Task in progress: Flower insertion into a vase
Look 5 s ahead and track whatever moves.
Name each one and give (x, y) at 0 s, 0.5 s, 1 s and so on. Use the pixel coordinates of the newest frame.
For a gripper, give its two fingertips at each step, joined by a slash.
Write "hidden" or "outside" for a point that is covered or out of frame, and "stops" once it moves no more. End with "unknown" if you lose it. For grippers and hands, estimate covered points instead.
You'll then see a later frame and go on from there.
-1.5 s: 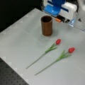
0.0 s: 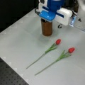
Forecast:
gripper: (48, 22)/(59, 27) (46, 27)/(56, 32) (43, 35)/(52, 41) (38, 45)/(47, 52) (37, 49)/(46, 55) (38, 51)/(47, 56) (39, 53)/(48, 59) (39, 53)/(48, 59) (39, 53)/(48, 59) (40, 54)/(47, 58) (43, 56)/(45, 57)

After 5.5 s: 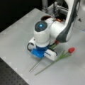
shorter red tulip: (45, 55) (45, 48) (46, 41) (46, 34) (45, 26) (43, 20) (40, 14) (38, 9) (38, 5) (39, 2) (39, 1)
gripper: (44, 56)/(44, 56) (44, 50)/(45, 50) (45, 43)/(45, 43) (45, 36)/(46, 36) (45, 29)/(45, 29) (42, 18)/(43, 18) (39, 17)/(40, 17) (38, 8)/(38, 9) (38, 6)/(38, 6) (41, 1)/(42, 1) outside

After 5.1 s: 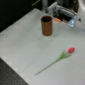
shorter red tulip: (39, 1) (43, 1) (46, 1) (48, 1) (51, 1) (52, 1) (52, 2) (52, 3) (52, 4) (52, 4) (51, 7)
gripper: outside outside outside outside outside outside outside outside outside outside (53, 4)/(53, 4)

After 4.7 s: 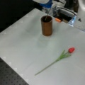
shorter red tulip: (51, 6) (51, 8) (52, 10) (52, 11) (53, 11) (53, 11) (53, 11) (53, 11) hidden hidden hidden
gripper: outside/(54, 0) (52, 6)/(52, 6) (51, 10)/(51, 10) (50, 10)/(51, 11) (45, 9)/(53, 12) (40, 11)/(49, 16) (40, 12)/(50, 16) (46, 17)/(56, 22) (52, 26)/(63, 32) (50, 33)/(61, 39) (50, 40)/(62, 46)

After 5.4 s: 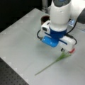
gripper: (50, 44)/(62, 50) (51, 47)/(61, 53) (51, 51)/(61, 58) (51, 55)/(61, 61) (52, 57)/(61, 63) (51, 58)/(61, 64) (53, 59)/(59, 64) (56, 61)/(56, 62) (56, 62)/(56, 62) (55, 59)/(59, 61) (53, 57)/(62, 63)

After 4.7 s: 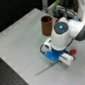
longer red tulip: (57, 62) (57, 62) (57, 62) (57, 62) (57, 62) (57, 60) (58, 58) (59, 52) (59, 43) (57, 34) (56, 21)
gripper: (54, 58)/(60, 61) (52, 57)/(62, 63) (52, 60)/(61, 66) (51, 60)/(61, 66) (51, 61)/(57, 65) (54, 63)/(54, 64) (56, 62)/(56, 62) (58, 54)/(58, 55) (59, 45)/(59, 45) (55, 36)/(56, 36) (54, 24)/(54, 24)

